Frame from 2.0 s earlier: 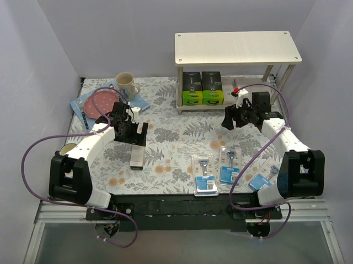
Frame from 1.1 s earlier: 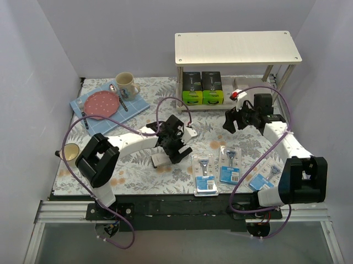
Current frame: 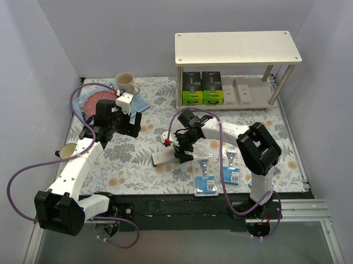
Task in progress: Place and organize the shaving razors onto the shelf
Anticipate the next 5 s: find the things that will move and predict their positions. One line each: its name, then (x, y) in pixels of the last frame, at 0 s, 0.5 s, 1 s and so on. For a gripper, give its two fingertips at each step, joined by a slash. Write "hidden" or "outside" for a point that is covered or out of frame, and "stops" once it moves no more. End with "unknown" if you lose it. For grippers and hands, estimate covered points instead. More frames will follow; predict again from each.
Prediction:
white razor box: (167, 157) (206, 118) (237, 95) (256, 96) (260, 95) (259, 95) (259, 95) (259, 94) (259, 91) (259, 90) (258, 87)
robot's left gripper: (121, 121)/(140, 128) (124, 122)/(142, 127) (128, 117)/(146, 121) (128, 117)/(146, 121) (128, 118)/(145, 122) (128, 119)/(146, 123) (129, 120)/(147, 124) (127, 120)/(145, 124) (124, 120)/(142, 125) (124, 121)/(141, 127) (122, 125)/(140, 132)
robot's right gripper: (180, 162)/(176, 149) (186, 146)/(187, 136) (247, 104)/(258, 100) (256, 101)/(267, 99) (258, 101)/(269, 100) (254, 100)/(268, 99) (275, 107)/(277, 107) (267, 112)/(267, 112) (264, 105)/(264, 105) (260, 104)/(260, 104) (260, 103)/(260, 103)

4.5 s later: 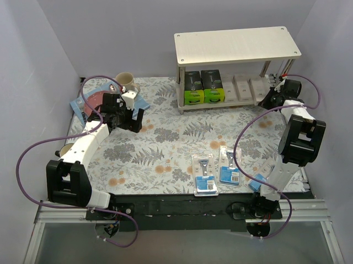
blue razor blister pack: (230, 166) (230, 166) (230, 166) (230, 166) (230, 166) (230, 166) (230, 166) (230, 166) (230, 166) (227, 150) (227, 118)
blue razor blister pack: (205, 175) (205, 175) (205, 175) (205, 175) (205, 175) (205, 175) (205, 175) (205, 175) (205, 175) (196, 172) (183, 168)
robot's left gripper: (124, 121)/(141, 127) (122, 125)/(140, 131) (124, 127)/(141, 133) (124, 130)/(141, 136) (124, 130)/(141, 136) (126, 128)/(143, 135) (140, 128)/(155, 134) (138, 129)/(154, 136) (136, 128)/(152, 136) (138, 125)/(154, 132) (143, 120)/(159, 127)
robot's right gripper: (260, 104)/(260, 104) (260, 103)/(260, 103) (258, 107)/(258, 107) (258, 103)/(258, 103) (259, 102)/(259, 102) (258, 104)/(261, 104) (229, 149)/(234, 137) (231, 163)/(221, 151) (233, 164)/(224, 155) (226, 155)/(224, 153) (223, 122)/(224, 119)

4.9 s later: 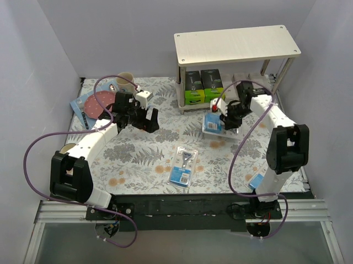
blue razor blister pack: (222, 126) (262, 63) (278, 41) (276, 39) stops
robot's left gripper: (143, 120)/(159, 127) (144, 120)/(159, 127) (144, 121)/(160, 128) (145, 123)/(160, 129) (146, 125)/(161, 131) (148, 120)/(163, 127) (149, 118)/(164, 125) (149, 119)/(164, 125) (147, 123)/(162, 129) (149, 123)/(164, 130) (153, 122)/(167, 131)
robot's right gripper: (225, 129)/(226, 126) (250, 58)/(253, 56) (276, 44)/(279, 44) (277, 36)/(280, 36) (274, 35)/(277, 35) (262, 37)/(282, 37) (259, 93)/(280, 83) (254, 164)/(269, 154) (257, 170)/(276, 167) (261, 168)/(268, 152) (275, 183)/(269, 167)

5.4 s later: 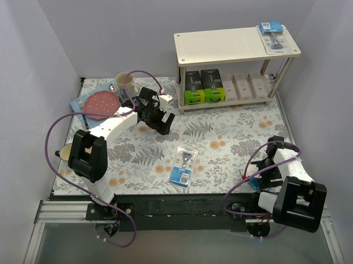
blue razor blister pack: (266, 177) (260, 164) (254, 150) (241, 142) (241, 141) (242, 140) (248, 77) (251, 35) (243, 39) (233, 43) (233, 42)
robot's right gripper: (275, 187)/(269, 172) (267, 178)/(261, 163) (257, 158)/(257, 148) (238, 141)/(244, 137) (243, 144)/(248, 139) (244, 141)/(245, 140) (248, 80)/(250, 78) (249, 45)/(251, 44) (242, 40)/(244, 40) (234, 39)/(236, 39) (234, 38)/(236, 38)

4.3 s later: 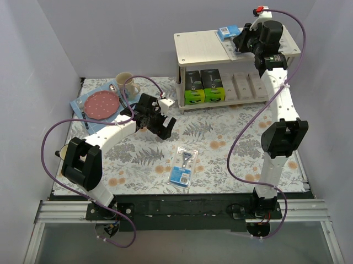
blue razor blister pack: (183, 168) (183, 168) (183, 168) (183, 168) (183, 168) (183, 168) (183, 169) (181, 172) (178, 166) (180, 139) (201, 89)
robot's left gripper: (157, 125)/(171, 136) (157, 126)/(171, 136) (156, 127)/(170, 137) (167, 132)/(181, 142) (179, 144)/(179, 162) (190, 148)/(179, 159) (190, 162)/(180, 168) (184, 168)/(178, 171) (178, 162)/(175, 164) (180, 137)/(180, 140) (195, 88)/(197, 91)
robot's right gripper: (235, 40)/(236, 40) (234, 38)/(236, 38) (234, 40)/(236, 41) (238, 39)/(248, 39) (247, 74)/(263, 68) (247, 79)/(263, 75) (254, 81)/(270, 77) (254, 82)/(270, 79) (254, 81)/(269, 79) (258, 77)/(273, 75) (268, 76)/(282, 77)

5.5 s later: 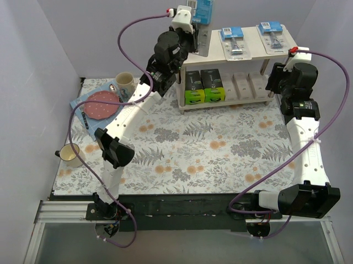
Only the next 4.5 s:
blue razor blister pack: (199, 26) (199, 29) (198, 33) (202, 42) (197, 43) stops
robot's left gripper: (194, 28)/(198, 29) (194, 33)/(199, 33) (194, 35)/(198, 35) (193, 35)/(202, 35) (193, 30)/(211, 34) (167, 31)/(181, 36) (174, 45)/(175, 45) (171, 40)/(172, 41) (171, 35)/(172, 35) (173, 40)/(173, 40)
robot's right gripper: (270, 78)/(284, 80) (271, 82)/(284, 84) (270, 85)/(283, 88) (270, 87)/(283, 89) (270, 87)/(282, 90) (267, 89)/(278, 91) (238, 52)/(238, 52) (200, 45)/(200, 45) (206, 41)/(206, 41) (208, 47)/(208, 47)

